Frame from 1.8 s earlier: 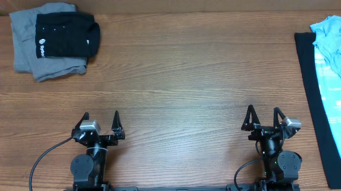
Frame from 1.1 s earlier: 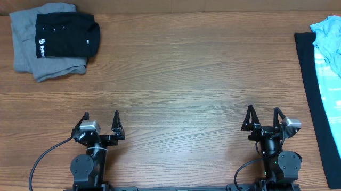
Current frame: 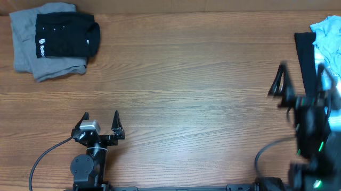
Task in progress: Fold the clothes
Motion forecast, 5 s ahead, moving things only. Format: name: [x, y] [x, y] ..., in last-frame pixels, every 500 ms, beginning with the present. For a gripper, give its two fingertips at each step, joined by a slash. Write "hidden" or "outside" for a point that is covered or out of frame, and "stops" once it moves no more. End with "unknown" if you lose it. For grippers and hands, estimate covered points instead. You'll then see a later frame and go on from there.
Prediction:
robot's right gripper: [282, 61]/[321, 61] [315, 9]/outside [330, 53]/outside [339, 65]/outside [329, 72]/outside [329, 69]/outside [338, 73]/outside [335, 67]/outside [336, 66]/outside outside [335, 50]/[335, 50]

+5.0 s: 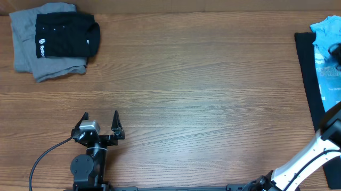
light blue t-shirt: [331, 72] [282, 67] [191, 67] [171, 67] stops
robot's right gripper: [335, 50]/[335, 50] [212, 16]/[212, 16] [102, 70]/[104, 69] [153, 47]/[176, 46] [216, 54]/[239, 59] [206, 75]/[222, 77] [205, 75]/[219, 76] [206, 73]/[217, 72] [207, 74]/[216, 74] [212, 75]/[212, 75] [216, 68]/[216, 68]

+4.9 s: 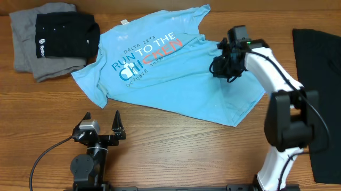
light blue t-shirt: [169, 67] [170, 66] [170, 66] [170, 66] [170, 66] [171, 66] [175, 64] [179, 63] [180, 74] [179, 88] [179, 102]
robot's left gripper: [90, 114]/[117, 111] [89, 101]/[118, 99] [93, 104]/[117, 95] [93, 100]/[113, 91] [95, 103]/[114, 95] [101, 101]/[106, 99] [102, 101]/[102, 101] [90, 80]/[90, 80] [71, 80]/[71, 80] [48, 39]/[48, 39] [96, 19]/[108, 16]
robot's right gripper: [215, 73]/[215, 73] [216, 65]/[216, 65] [216, 66]/[216, 66] [216, 65]/[216, 65] [216, 65]/[216, 65] [216, 65]/[216, 65] [217, 65]/[217, 65] [236, 54]/[236, 54] [280, 57]/[280, 57] [320, 33]/[320, 33] [264, 18]/[264, 19]

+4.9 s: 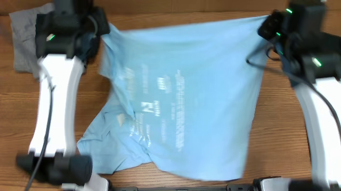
light blue t-shirt: [178, 100] [180, 111] [180, 113] [180, 113] [180, 113] [178, 111] [178, 110] [178, 110] [178, 110] [178, 110] [182, 108]
robot's left gripper: [93, 18]/[99, 17] [101, 38]/[124, 34] [111, 66]/[132, 64] [121, 79]/[139, 77] [129, 77]/[129, 77] [98, 59]/[108, 59] [94, 50]/[119, 49] [110, 58]/[134, 56] [111, 59]/[135, 58] [111, 60]/[135, 58] [112, 56]/[135, 55]
robot's right gripper: [271, 19]/[271, 19] [244, 20]/[269, 32] [234, 42]/[257, 53] [232, 45]/[256, 56] [232, 45]/[256, 56] [232, 47]/[255, 58] [231, 53]/[244, 59] [227, 50]/[240, 54] [222, 58]/[233, 60] [231, 56]/[231, 56] [257, 51]/[257, 51]

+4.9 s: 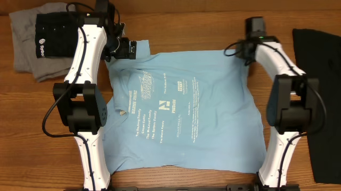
light blue t-shirt: [179, 110] [195, 101] [195, 101] [195, 101] [191, 99] [187, 97] [183, 95] stops
robot's left gripper: [111, 58]/[135, 57] [112, 47]/[135, 45] [121, 37]/[139, 34] [130, 49]/[130, 49] [126, 44]/[127, 44] [105, 33]/[106, 33] [94, 5]/[118, 3] [115, 42]/[135, 40] [117, 49]/[135, 46] [117, 80]/[129, 78] [112, 80]/[113, 80]
robot's right gripper: [247, 52]/[247, 52] [280, 43]/[285, 45] [260, 41]/[281, 51] [245, 45]/[262, 54] [242, 55]/[255, 61] [241, 61]/[253, 68] [229, 60]/[248, 68] [242, 55]/[249, 57] [240, 59]/[248, 62] [240, 55]/[246, 57] [239, 55]/[245, 57]

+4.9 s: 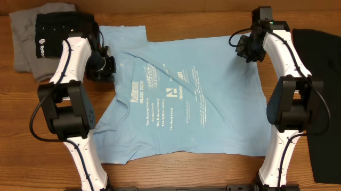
light blue t-shirt: [183, 95] [183, 95] [183, 95] [182, 95] [182, 95] [189, 94] [194, 93] [194, 93] [194, 93] [191, 93] [183, 92]
robot's left gripper: [112, 81]/[114, 80] [117, 75]/[117, 75] [118, 78]/[118, 78] [112, 77]/[112, 77] [100, 76]/[101, 76] [88, 60]/[92, 59] [107, 48]/[124, 49] [117, 78]/[121, 78] [121, 82]/[122, 82] [105, 70]/[105, 70] [91, 56]/[107, 53]
robot's right gripper: [240, 55]/[245, 57] [239, 55]/[244, 57] [239, 61]/[242, 62] [244, 64]/[244, 64] [249, 64]/[249, 64] [272, 64]/[272, 64] [270, 47]/[288, 56] [261, 48]/[278, 58] [266, 53]/[270, 56] [261, 60]/[264, 62] [255, 59]/[258, 61]

